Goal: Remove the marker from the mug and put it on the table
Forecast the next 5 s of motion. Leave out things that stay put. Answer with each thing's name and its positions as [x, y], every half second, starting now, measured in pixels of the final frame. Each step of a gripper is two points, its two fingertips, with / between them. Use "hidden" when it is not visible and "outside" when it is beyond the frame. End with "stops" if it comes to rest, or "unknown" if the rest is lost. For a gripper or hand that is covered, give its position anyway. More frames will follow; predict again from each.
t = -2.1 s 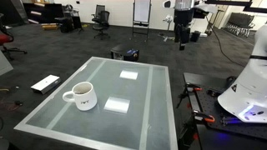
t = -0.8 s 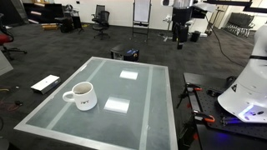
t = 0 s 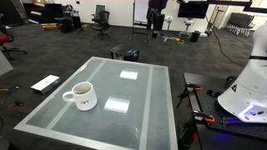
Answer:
gripper: [148, 30]/[153, 37] [129, 28]/[136, 36] [116, 36]/[126, 43] [108, 47]/[123, 53] [107, 48]/[122, 55] [100, 51]/[116, 58] [79, 56]/[99, 63] [75, 66]/[95, 72] [80, 75]/[93, 78] [80, 76]/[91, 78] [79, 78]/[90, 80]

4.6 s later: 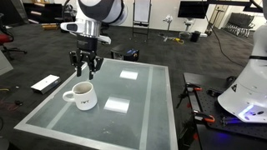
green-capped marker: [83, 95] [83, 95] [83, 95] [83, 95] [83, 95] [83, 95] [83, 95] [83, 95] [83, 95] [82, 95] [77, 87]
gripper: [79, 76]/[90, 79] [79, 78]/[89, 81] [79, 80]/[89, 82] [81, 83]/[90, 85] [81, 84]/[90, 87] [80, 86]/[88, 88] [78, 87]/[86, 89] [77, 90]/[85, 92] [78, 92]/[83, 93] [79, 92]/[81, 93] [73, 87]/[76, 88]

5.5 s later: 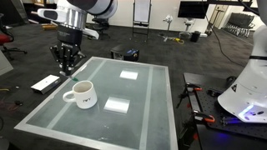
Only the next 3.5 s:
green-capped marker: [69, 76] [83, 67] [97, 60] [114, 69] [130, 78] [139, 84] [138, 88] [138, 90]
gripper: [64, 74]/[67, 75] [68, 60]/[71, 61] [94, 56]/[96, 57] [121, 63]/[122, 65] [131, 74]/[132, 75] [135, 84]/[136, 85] [131, 83]/[135, 87] [127, 78]/[134, 84]

